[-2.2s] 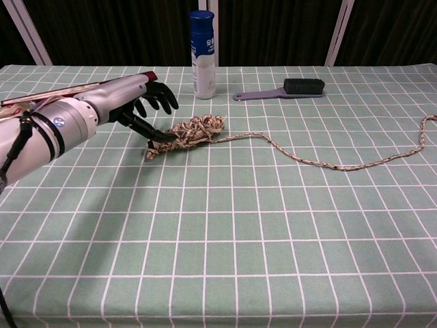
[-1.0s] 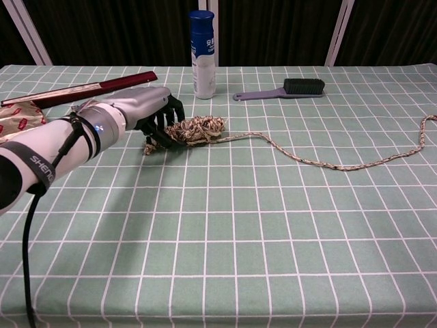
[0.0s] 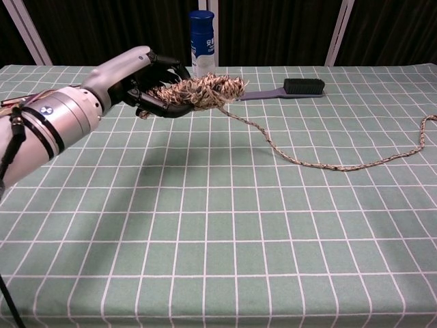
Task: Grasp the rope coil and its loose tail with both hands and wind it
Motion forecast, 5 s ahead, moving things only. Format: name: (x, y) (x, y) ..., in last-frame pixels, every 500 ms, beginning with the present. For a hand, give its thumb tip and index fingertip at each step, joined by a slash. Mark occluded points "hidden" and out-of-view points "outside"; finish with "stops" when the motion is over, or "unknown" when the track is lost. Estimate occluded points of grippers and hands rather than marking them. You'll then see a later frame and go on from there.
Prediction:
braided rope coil with tail: (203, 95) (188, 68) (182, 71) (183, 73) (186, 75) (188, 77) (190, 78) (190, 71) (197, 69) (238, 86) (265, 69)
left robot hand: (192, 107)/(190, 81) (174, 85)/(169, 55) (167, 89)/(162, 58) (168, 91)/(163, 61) (171, 93)/(167, 63) (174, 94)/(169, 64) (176, 96)/(171, 66) (176, 89)/(169, 59) (182, 86)/(175, 57) (222, 101)/(222, 72) (257, 84)/(249, 58)
right robot hand: outside outside outside (425, 128)/(419, 109) (421, 130)/(417, 116) (417, 131)/(417, 123) (418, 127)/(419, 122) (407, 119)/(407, 113) (383, 96)/(382, 90) (336, 36)/(335, 27) outside

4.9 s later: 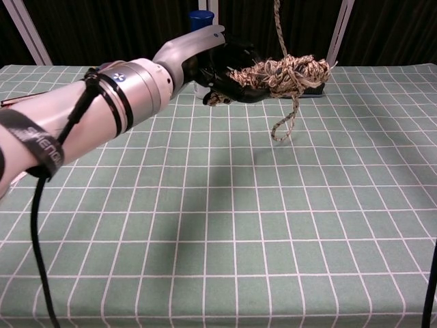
braided rope coil with tail: (280, 77) (207, 34) (260, 13) (394, 16) (386, 18) (343, 38) (238, 25) (261, 35) (215, 12) (228, 11) (366, 14)
left robot hand: (269, 93)/(263, 65) (207, 47)/(195, 29) (174, 1)/(160, 0) outside outside outside outside (245, 52)/(234, 23) (233, 20)/(215, 2) outside outside

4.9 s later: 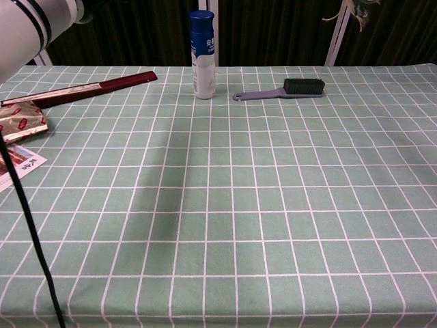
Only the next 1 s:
braided rope coil with tail: (358, 10) (394, 29) (167, 65)
right robot hand: outside (376, 0)/(376, 0) (391, 50)/(417, 0)

